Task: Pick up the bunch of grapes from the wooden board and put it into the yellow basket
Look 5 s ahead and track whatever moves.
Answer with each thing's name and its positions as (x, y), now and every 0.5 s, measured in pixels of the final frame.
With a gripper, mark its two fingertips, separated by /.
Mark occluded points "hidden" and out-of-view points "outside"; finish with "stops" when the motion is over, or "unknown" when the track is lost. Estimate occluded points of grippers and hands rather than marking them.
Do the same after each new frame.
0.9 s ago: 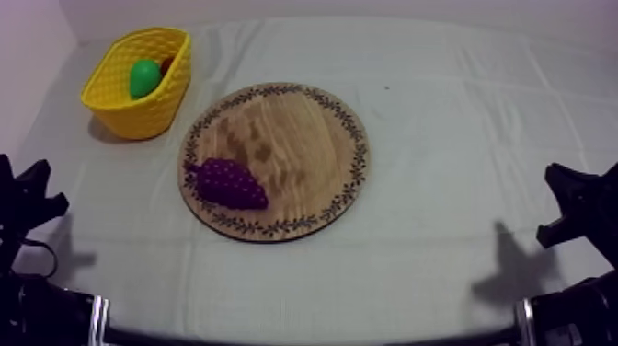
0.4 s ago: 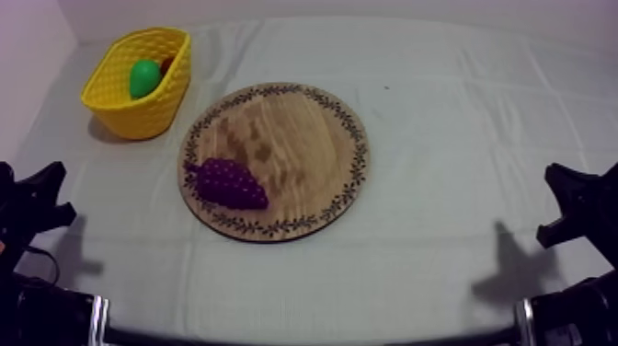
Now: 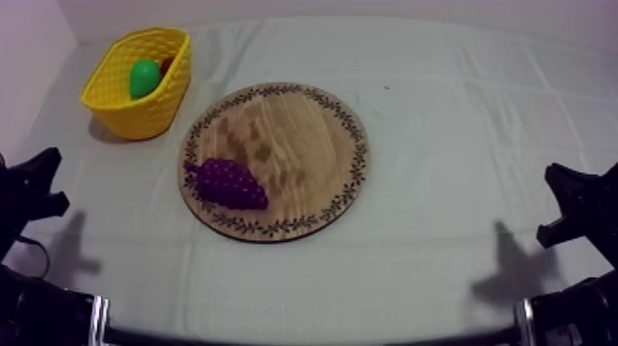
purple grape bunch: (227, 185) (227, 185) (227, 185) (227, 185) (227, 185) (227, 185) (229, 183) (238, 175) (210, 136) (173, 90) (136, 44)
round wooden board: (273, 161) (273, 161) (273, 161) (273, 161) (273, 161) (273, 161) (274, 159) (277, 146) (279, 143) stops
robot's left gripper: (62, 156)/(62, 156) (53, 85)/(53, 85) (129, 58)/(129, 58) (182, 124)/(182, 124) (167, 153)/(186, 202) (178, 162)/(194, 228) (205, 159)/(216, 221) (234, 152)/(247, 206) (229, 142)/(244, 178) (177, 137)/(198, 170) (130, 53)/(164, 60)

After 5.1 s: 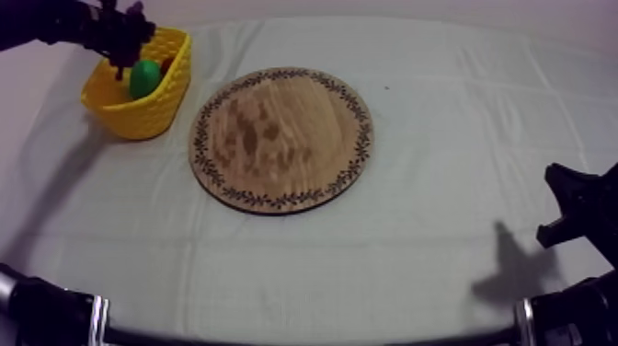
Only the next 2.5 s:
purple grape bunch: (128, 35) (124, 60) (133, 86) (141, 98) stops
robot's left gripper: (119, 40)/(153, 43) (101, 49)/(134, 49) (95, 51)/(143, 47) (77, 25)/(93, 17) (52, 82)/(52, 82) (50, 159)/(50, 159)

